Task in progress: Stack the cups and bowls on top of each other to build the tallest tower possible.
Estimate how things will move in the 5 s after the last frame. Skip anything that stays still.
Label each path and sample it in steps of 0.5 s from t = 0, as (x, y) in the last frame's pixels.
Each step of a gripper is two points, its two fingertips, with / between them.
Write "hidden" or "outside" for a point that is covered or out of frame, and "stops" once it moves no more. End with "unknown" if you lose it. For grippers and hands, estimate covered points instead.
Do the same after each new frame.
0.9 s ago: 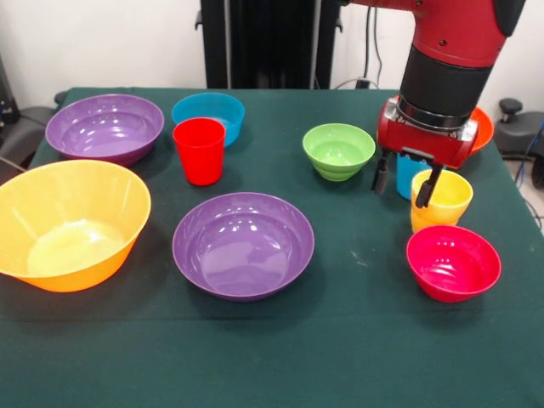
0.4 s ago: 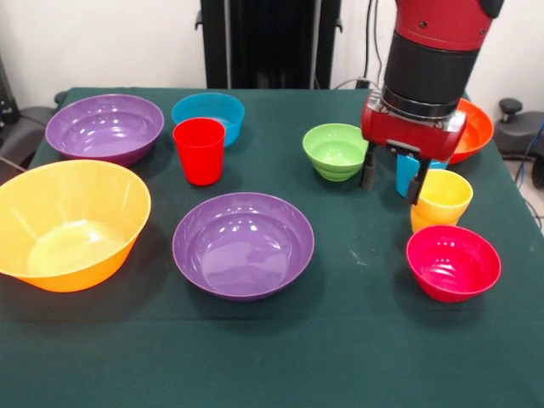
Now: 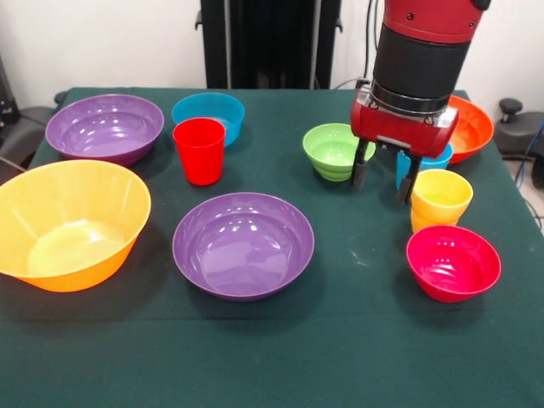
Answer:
gripper: (398, 202)/(364, 191) (404, 201)/(370, 190) (415, 199)/(380, 187) (434, 203)/(399, 192) (430, 211)/(396, 200) (420, 218)/(387, 207) (414, 221)/(384, 211) (428, 232)/(397, 222) (430, 233)/(399, 222) (430, 230)/(398, 220) (432, 215)/(400, 205)

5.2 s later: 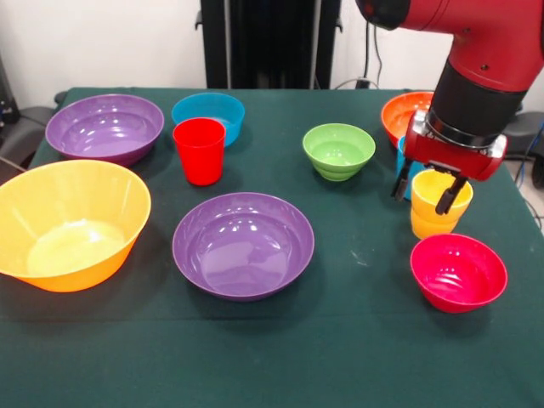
gripper: (436, 213)/(404, 202) (446, 219)/(412, 208) (452, 223)/(417, 212) (448, 233)/(412, 221) (435, 242)/(401, 231) (429, 250)/(397, 239) (442, 254)/(409, 242) (471, 256)/(437, 244) (476, 255)/(440, 243) (455, 255)/(418, 242) (386, 276)/(352, 261)

